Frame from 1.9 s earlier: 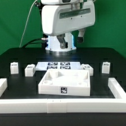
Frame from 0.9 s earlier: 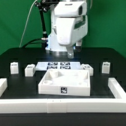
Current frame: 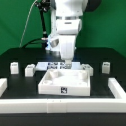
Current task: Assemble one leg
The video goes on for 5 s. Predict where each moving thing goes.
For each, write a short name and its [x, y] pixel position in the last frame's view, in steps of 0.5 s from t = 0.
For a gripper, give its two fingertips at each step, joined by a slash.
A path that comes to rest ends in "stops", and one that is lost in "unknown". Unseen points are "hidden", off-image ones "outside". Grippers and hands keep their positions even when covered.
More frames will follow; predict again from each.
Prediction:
white square tabletop: [66, 82] [66, 82] [66, 83] [64, 85] [64, 85] [72, 86] [77, 88] [82, 89] [86, 90] [88, 91] [88, 91]
robot gripper: [69, 69]/[69, 62] [68, 76]/[70, 68] [69, 80]/[70, 73] [69, 77]/[70, 75] [69, 77]/[70, 75] [73, 78]/[73, 76] [77, 79]/[77, 77] [80, 81]/[80, 79] [83, 83]/[83, 81] [85, 84]/[85, 80] [86, 86]/[84, 78]

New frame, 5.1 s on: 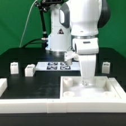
robot gripper: [86, 86]/[84, 77] [85, 71]/[83, 63] [83, 71]/[89, 63] [84, 69]/[99, 64] [87, 67]/[107, 65] [90, 64]/[111, 65] [92, 62]/[113, 63] [91, 64]/[112, 64] [92, 64]/[113, 65] [95, 66]/[114, 67] [97, 67]/[112, 68]

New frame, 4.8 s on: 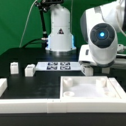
white table leg: [106, 68] [104, 67] [104, 67] [100, 54] [101, 56] [99, 57] [96, 58] [96, 55] [97, 55] [99, 59] [102, 64]
robot gripper: [95, 67]/[115, 68] [99, 67]/[108, 68] [99, 67]/[108, 68] [96, 54]/[105, 54] [97, 57]/[106, 57] [94, 56]/[104, 56] [90, 56]/[101, 54] [91, 53]/[102, 51] [91, 53]/[102, 51] [93, 56]/[105, 54] [95, 61]/[108, 59]

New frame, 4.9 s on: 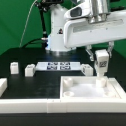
white table leg: [102, 63] [102, 68] [104, 73] [106, 77] [108, 78] [109, 79] [108, 83] stops
robot gripper: [94, 60]/[108, 58] [96, 65]/[109, 63] [97, 70]/[111, 67] [99, 74]/[113, 71] [100, 74]/[114, 71] [101, 74]/[115, 72] [101, 78]/[115, 76] [99, 80]/[117, 77] [95, 81]/[119, 78] [94, 80]/[119, 76] [96, 81]/[121, 76]

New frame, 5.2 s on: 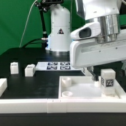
white square tabletop: [87, 91] [87, 91] [87, 91] [87, 91] [87, 91] [88, 91] [89, 91] stops
white table leg: [108, 83] [108, 83] [108, 83] [108, 83] [107, 83] [108, 83] [109, 83] [111, 84] stops
robot gripper: [97, 81]/[122, 76] [97, 81]/[122, 76] [94, 81]/[122, 77] [94, 80]/[119, 78] [98, 80]/[116, 79] [101, 79]/[114, 80] [104, 78]/[114, 82] [99, 78]/[119, 84] [97, 79]/[121, 82] [97, 81]/[123, 80] [98, 81]/[122, 80]

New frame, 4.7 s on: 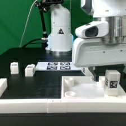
robot gripper: [97, 81]/[123, 79] [99, 81]/[121, 80] [102, 80]/[120, 81] [104, 79]/[118, 83] [105, 78]/[117, 83] [103, 78]/[122, 84] [99, 80]/[125, 82] [99, 81]/[125, 80] [102, 82]/[121, 80] [103, 81]/[119, 81] [103, 80]/[117, 82]

